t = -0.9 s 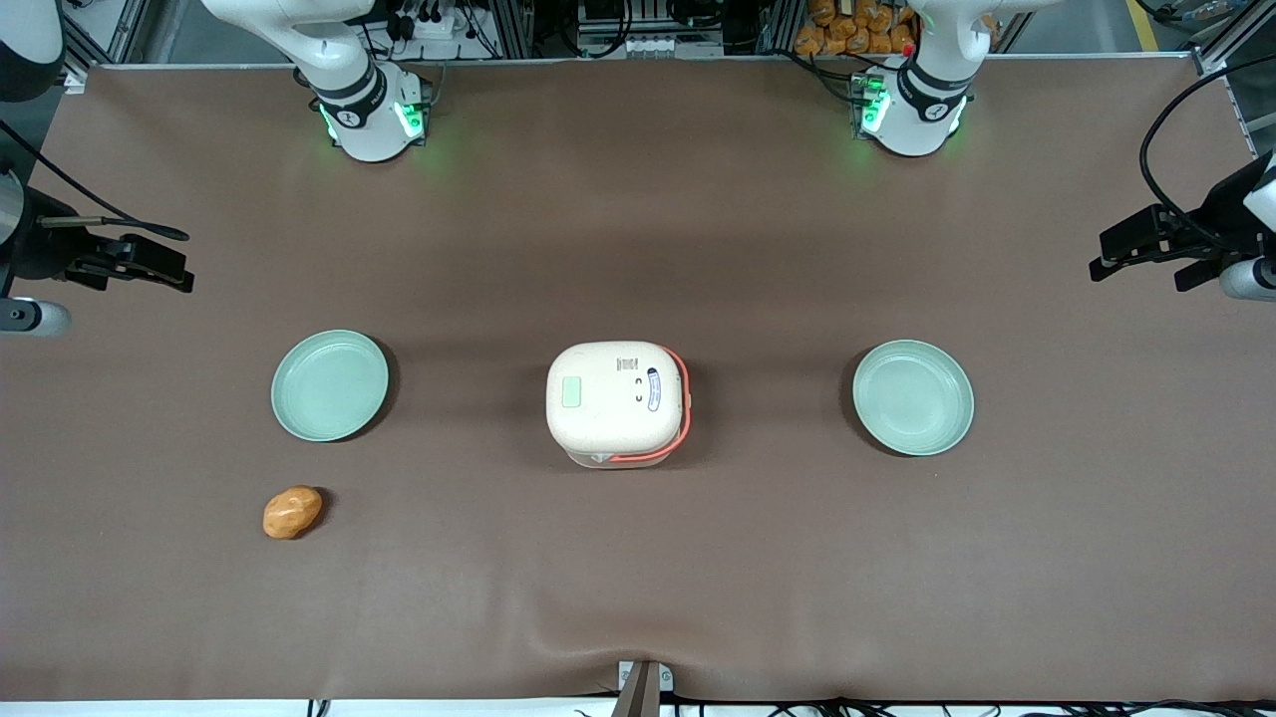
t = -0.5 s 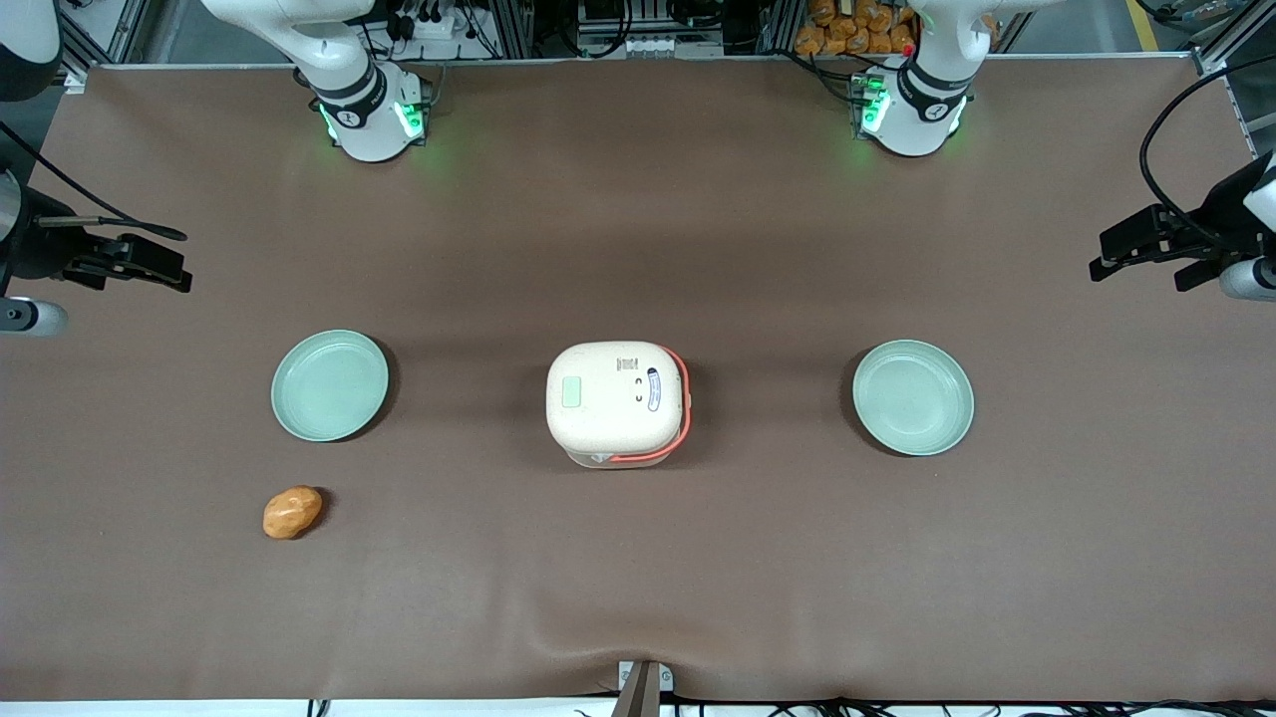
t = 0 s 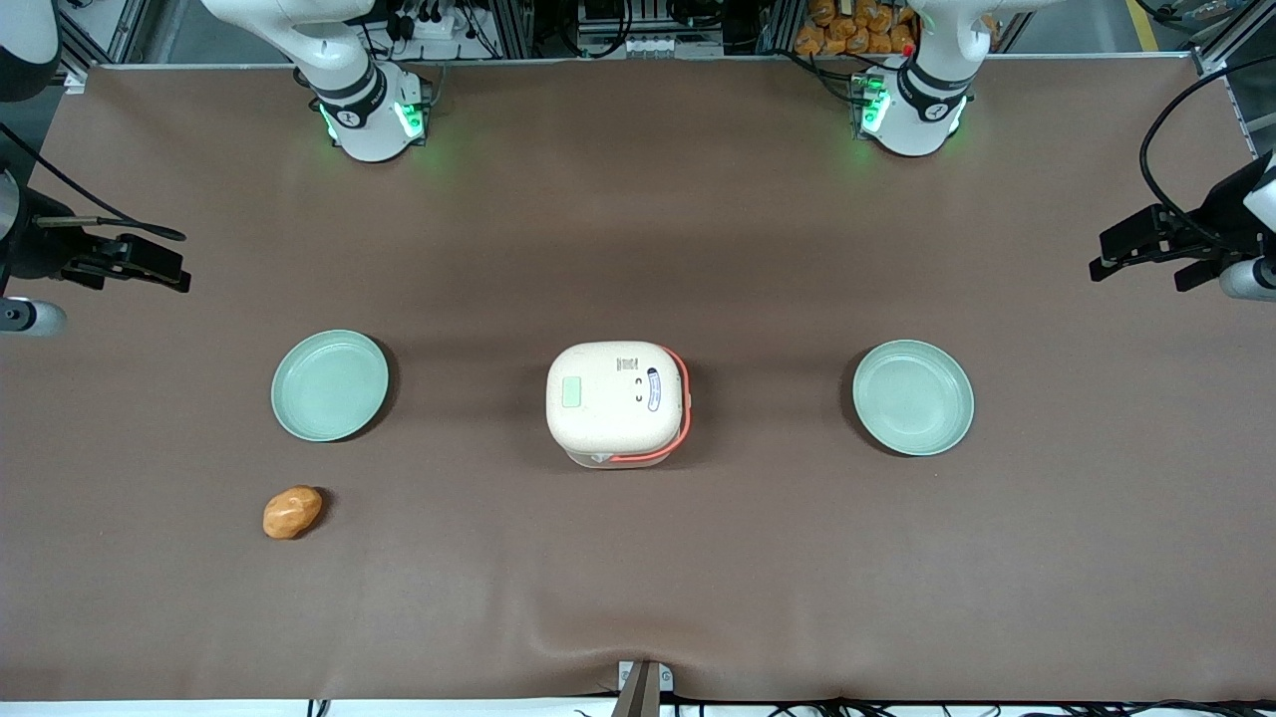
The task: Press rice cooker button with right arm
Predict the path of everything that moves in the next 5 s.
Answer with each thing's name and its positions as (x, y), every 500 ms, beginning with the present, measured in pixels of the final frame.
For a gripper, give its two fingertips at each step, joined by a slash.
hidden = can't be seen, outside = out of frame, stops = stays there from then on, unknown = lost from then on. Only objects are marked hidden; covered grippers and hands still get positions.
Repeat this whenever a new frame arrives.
gripper: (107, 281)/(186, 284) (106, 281)/(185, 284) (108, 282)/(187, 283) (191, 283)/(268, 271) (331, 312)/(380, 300) (474, 338)/(490, 334) (541, 363)/(547, 362) (567, 378)/(570, 377) (569, 388)/(573, 387) stops

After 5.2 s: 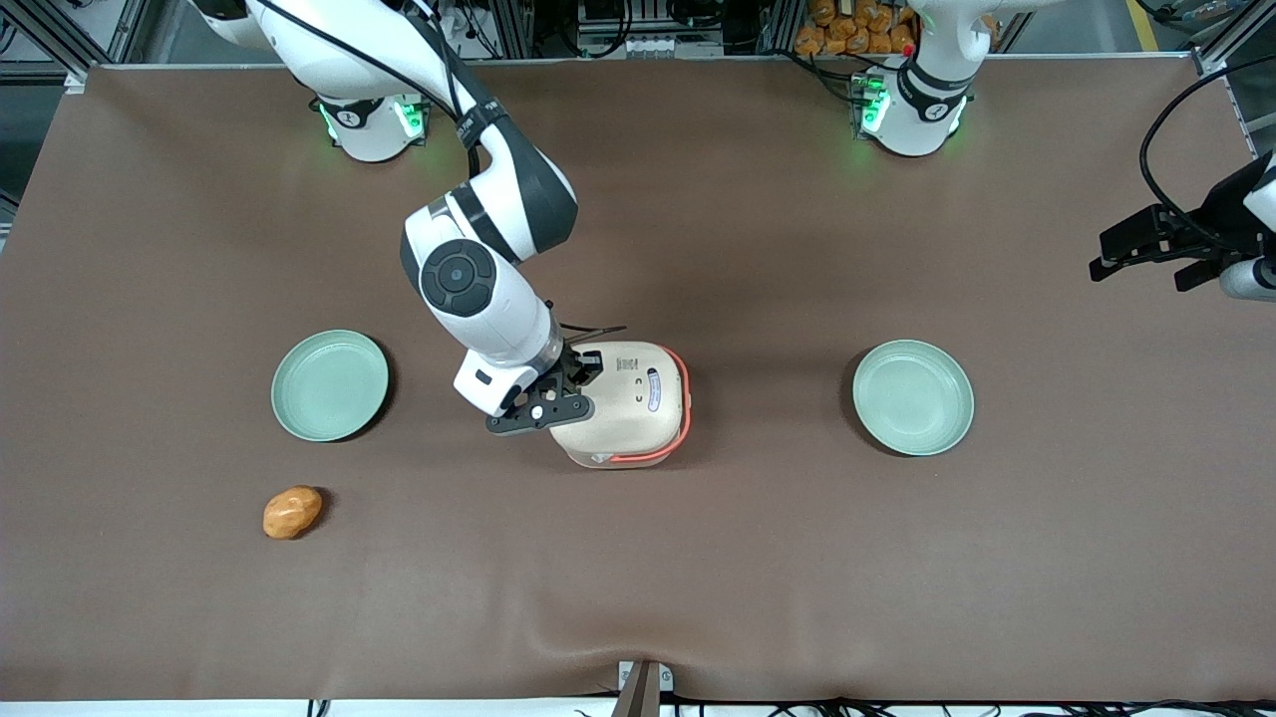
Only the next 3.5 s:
white rice cooker lid: (616, 398) (618, 392) (639, 384) (660, 376) (670, 372) stops
gripper: (570, 391)/(575, 390) (553, 390)/(581, 384) (486, 363)/(553, 350) (378, 314)/(450, 307) (154, 279)/(224, 274) (83, 260)/(160, 263) stops

